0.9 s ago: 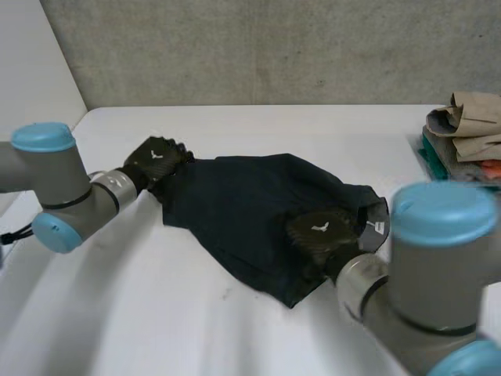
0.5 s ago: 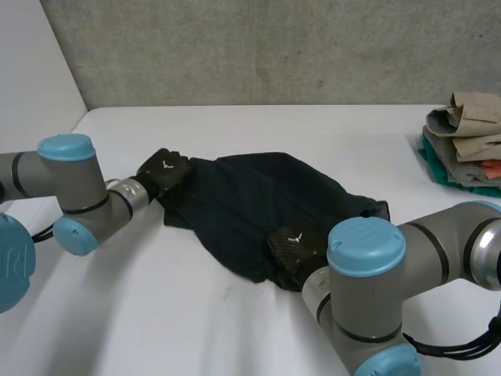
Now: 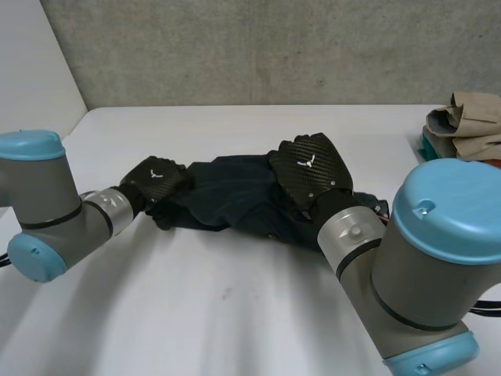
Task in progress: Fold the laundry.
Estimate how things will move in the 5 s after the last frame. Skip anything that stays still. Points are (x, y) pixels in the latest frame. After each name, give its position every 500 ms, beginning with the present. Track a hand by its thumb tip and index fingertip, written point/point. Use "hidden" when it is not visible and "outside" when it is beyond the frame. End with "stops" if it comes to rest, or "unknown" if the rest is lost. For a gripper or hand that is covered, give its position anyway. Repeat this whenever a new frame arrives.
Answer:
dark navy shorts: (265, 199) (258, 174) (262, 114) (249, 139) (243, 214) (258, 255) (270, 216) (270, 218) (327, 226) (289, 233) (275, 236)
left black robot hand: (183, 191)/(193, 181) (150, 112)/(158, 96) (149, 34)/(157, 19) (170, 117)/(174, 100) (189, 265)/(188, 249) (205, 288)/(206, 272) (232, 153)/(247, 120) (214, 162)/(236, 115) (200, 180)/(226, 109) (212, 147)/(233, 61) (241, 208)/(255, 156)
right black robot hand: (280, 180)/(272, 159) (326, 132)/(316, 106) (356, 32)/(348, 18) (335, 112)/(327, 95) (336, 244)/(328, 222) (362, 266)/(356, 246) (344, 162)/(336, 132) (351, 226)/(341, 205) (417, 201)/(407, 179) (331, 200)/(308, 137) (321, 236)/(295, 174)

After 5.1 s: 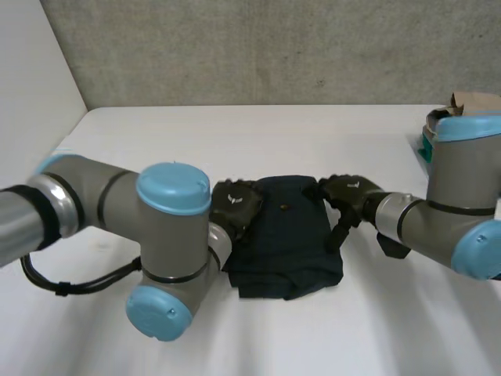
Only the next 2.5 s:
dark navy shorts: (276, 237) (277, 237) (275, 237) (287, 175) (426, 66) (473, 101)
left black robot hand: (249, 233)/(261, 194) (246, 192)/(276, 118) (297, 200)/(359, 113) (288, 188)/(351, 101) (278, 156)/(341, 57) (282, 170)/(347, 74)
right black robot hand: (330, 248)/(305, 192) (333, 233)/(300, 162) (283, 242)/(277, 219) (301, 172)/(296, 146) (429, 38)/(419, 8) outside

